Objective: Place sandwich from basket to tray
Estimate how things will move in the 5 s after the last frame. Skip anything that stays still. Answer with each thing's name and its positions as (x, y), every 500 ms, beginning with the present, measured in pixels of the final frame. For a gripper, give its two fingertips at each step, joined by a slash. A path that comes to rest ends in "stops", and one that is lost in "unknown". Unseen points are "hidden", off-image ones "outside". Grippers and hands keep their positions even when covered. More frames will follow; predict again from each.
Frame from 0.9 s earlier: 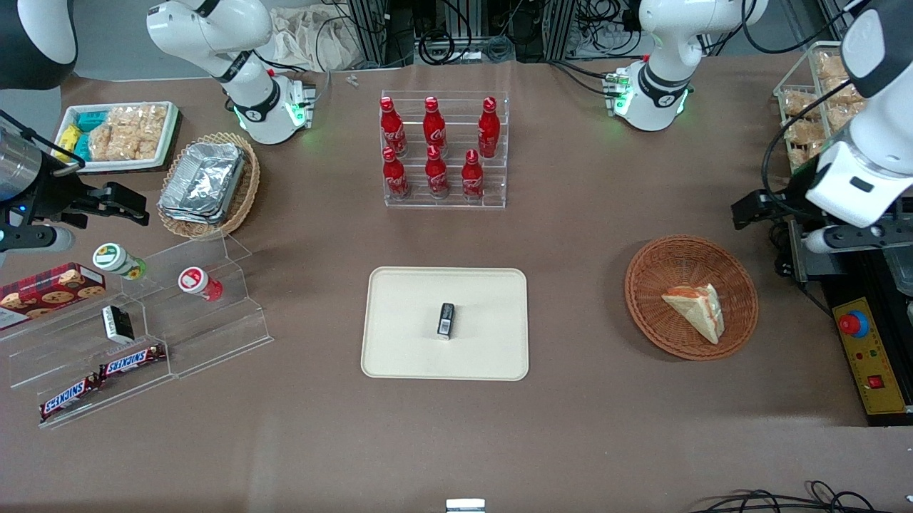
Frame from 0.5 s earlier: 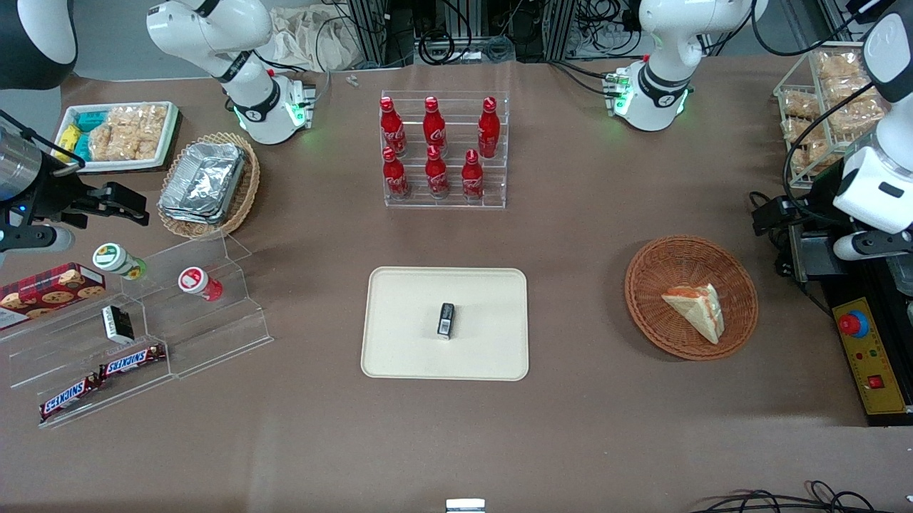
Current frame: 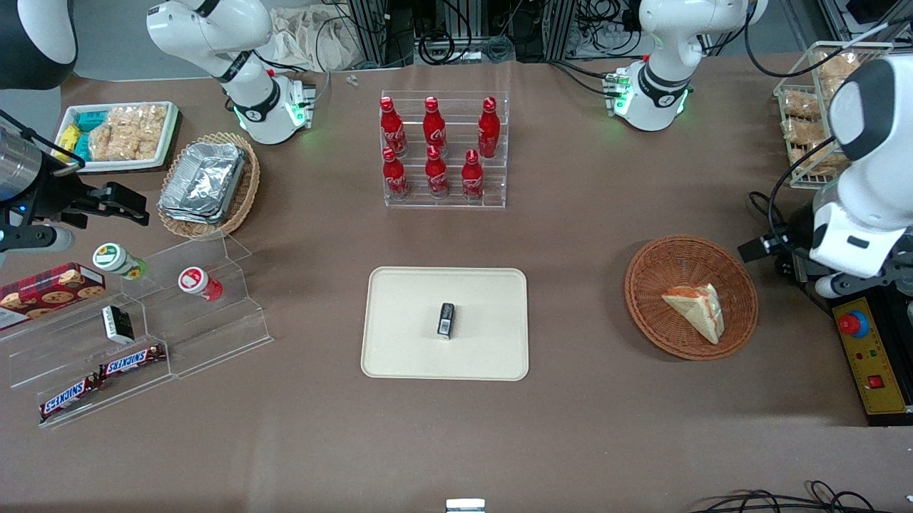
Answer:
triangular sandwich: (696, 309) (696, 309) (696, 309) (696, 309) (696, 309) (716, 306) hidden hidden hidden hidden hidden
right gripper: (739, 248)/(746, 261) (708, 288)/(717, 301) (690, 306)/(704, 317) (685, 304)/(699, 316) (682, 306)/(698, 318) (701, 300)/(714, 312) (654, 304)/(668, 315) (585, 312)/(600, 320) (517, 320)/(532, 326) (495, 323)/(511, 329) (494, 325)/(511, 331)

